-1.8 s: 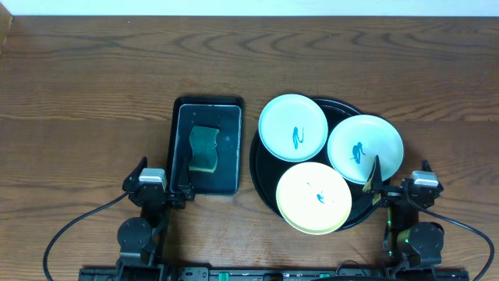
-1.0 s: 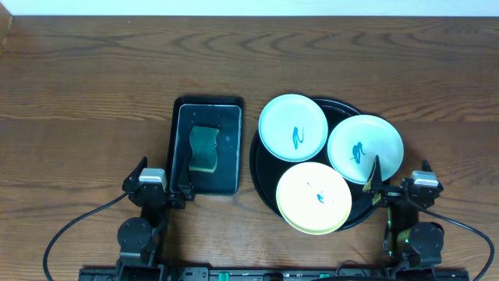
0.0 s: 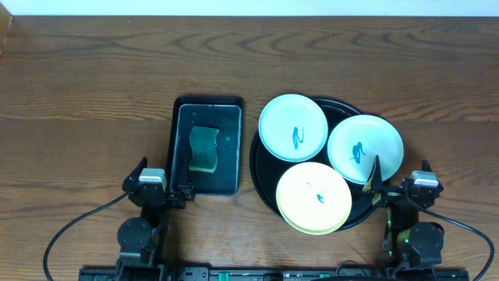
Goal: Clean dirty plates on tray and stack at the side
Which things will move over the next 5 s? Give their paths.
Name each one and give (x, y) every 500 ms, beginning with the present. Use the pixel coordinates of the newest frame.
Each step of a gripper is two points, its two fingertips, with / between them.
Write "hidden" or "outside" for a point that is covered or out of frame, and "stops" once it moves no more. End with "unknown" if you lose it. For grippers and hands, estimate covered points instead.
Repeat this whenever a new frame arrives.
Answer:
robot's left gripper: (146, 160)/(184, 161) (146, 160)/(184, 161) (151, 169)/(186, 166) (153, 160)/(189, 156) (152, 155)/(190, 153) stops
robot's right gripper: (376, 157)/(420, 161) (376, 156)/(420, 161) (373, 161)/(415, 166) (368, 161)/(409, 166) (359, 168)/(401, 172) (391, 203)/(391, 203) (387, 223)/(387, 223) (381, 231)/(381, 231) (377, 227)/(377, 227) (371, 214)/(371, 214) (372, 219)/(372, 219)

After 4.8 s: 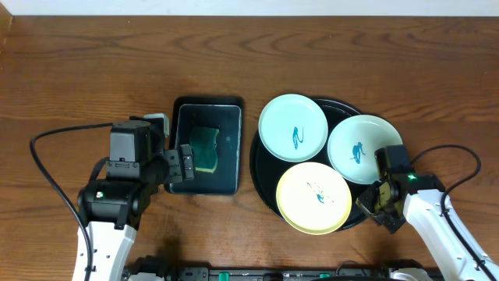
yellow plate: (313, 198) (313, 198) (313, 198) (312, 195) (310, 188) (308, 182) stops
light blue plate: (293, 127) (293, 127) (293, 127) (290, 125) (284, 121) (278, 118) stops
light blue plate: (365, 149) (365, 149) (365, 149) (362, 144) (356, 137) (350, 129) (349, 126) stops
round black tray: (318, 164) (318, 164) (318, 164) (316, 161) (312, 155) (309, 149) stops
robot's left gripper: (153, 155)/(190, 153) (153, 155)/(190, 153) (153, 155)/(190, 153) (153, 155)/(190, 153) (153, 155)/(190, 153) (153, 155)/(190, 153) (153, 155)/(190, 153) (153, 154)/(191, 153) (156, 139)/(193, 137) (173, 147)/(203, 145) (187, 151)/(210, 150)
robot's right gripper: (371, 214)/(371, 214) (370, 226)/(370, 226) (368, 229)/(368, 229) (362, 227)/(362, 227) (357, 207)/(357, 207) (359, 200)/(359, 200) (359, 193)/(361, 196) (354, 193)/(366, 201) (347, 166)/(361, 171) (336, 174)/(347, 178) (336, 174)/(344, 176)

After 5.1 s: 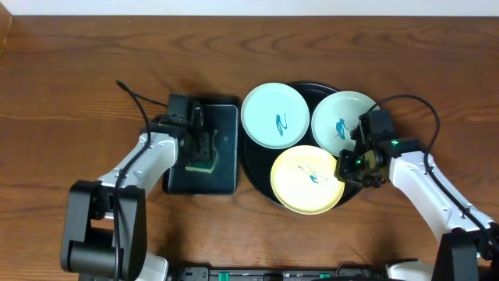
robot's left gripper: (191, 151)/(208, 151) (200, 151)/(202, 151) (194, 145)/(199, 145) (188, 150)/(206, 148) (193, 153)/(203, 152) (197, 153)/(199, 153) (200, 139)/(202, 139) stops
robot's right gripper: (336, 174)/(344, 176) (336, 174)/(344, 176) (336, 174)/(344, 176) (336, 174)/(344, 177) (336, 174)/(344, 177) (336, 174)/(344, 177) (336, 174)/(344, 177) (336, 174)/(344, 177) (337, 185)/(342, 186) (331, 174)/(339, 177) (341, 172)/(350, 174)

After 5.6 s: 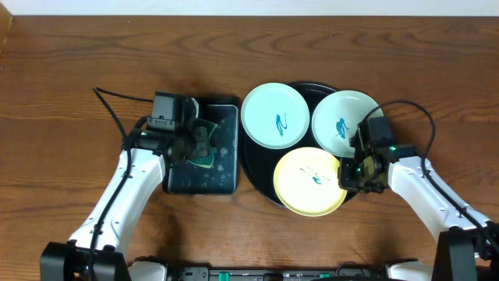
green and yellow sponge: (201, 143) (201, 143) (205, 143) (224, 139) (280, 126) (314, 158) (303, 163) (309, 157) (321, 163) (306, 164) (308, 162)
robot's left gripper: (199, 143)/(201, 143) (199, 143)/(201, 143) (199, 143)/(201, 143) (217, 142)/(219, 142) (280, 123)/(281, 123) (317, 159)/(319, 159) (299, 165)/(301, 165) (306, 148)/(308, 148) (327, 166)/(329, 166) (299, 165)/(301, 165) (303, 141)/(305, 141)

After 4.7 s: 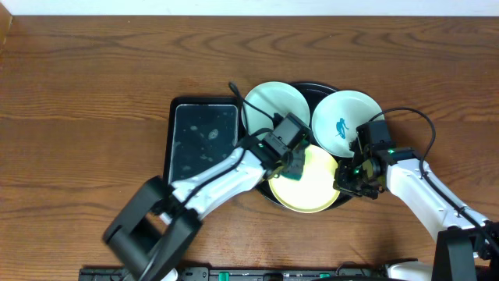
green and yellow sponge: (295, 159) (317, 164) (311, 163) (298, 145) (318, 155) (309, 162) (286, 161) (264, 159) (214, 143) (204, 152) (205, 156)
yellow plate: (305, 178) (306, 178) (305, 178) (306, 178) (306, 179) (306, 179) (306, 179) (306, 179) (306, 176) (304, 173) (311, 164)
robot's left gripper: (292, 157)/(293, 157) (318, 150)/(320, 150) (311, 167)/(313, 168) (297, 140)/(299, 140) (321, 159)/(323, 159) (300, 153)/(302, 154) (284, 144)/(286, 144) (258, 152)/(260, 153) (204, 135)/(206, 135) (201, 146)/(205, 146) (194, 150)/(213, 150)
robot's right gripper: (338, 187)/(338, 187) (339, 187)/(339, 187) (338, 188)/(338, 188) (338, 188)/(338, 188) (339, 188)/(339, 188) (338, 189)/(338, 189) (338, 189)/(338, 189) (339, 187)/(339, 187) (337, 187)/(337, 187) (335, 186)/(335, 186) (349, 170)/(349, 170)

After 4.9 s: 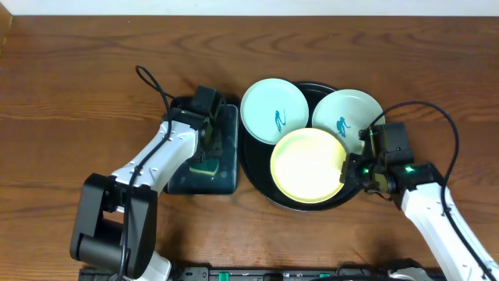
yellow plate: (308, 165) (321, 158) (333, 150) (337, 147) (330, 121) (326, 116) (336, 116) (346, 116) (399, 129) (440, 140) (433, 137)
robot's right gripper: (344, 171)/(344, 171) (367, 157)/(367, 157) (380, 147)/(380, 147) (371, 140)/(371, 140) (358, 113)/(358, 113) (350, 109)/(350, 109) (348, 119)/(348, 119) (388, 121)/(388, 121) (462, 148)/(462, 148) (469, 163)/(469, 163) (438, 135)/(442, 139)

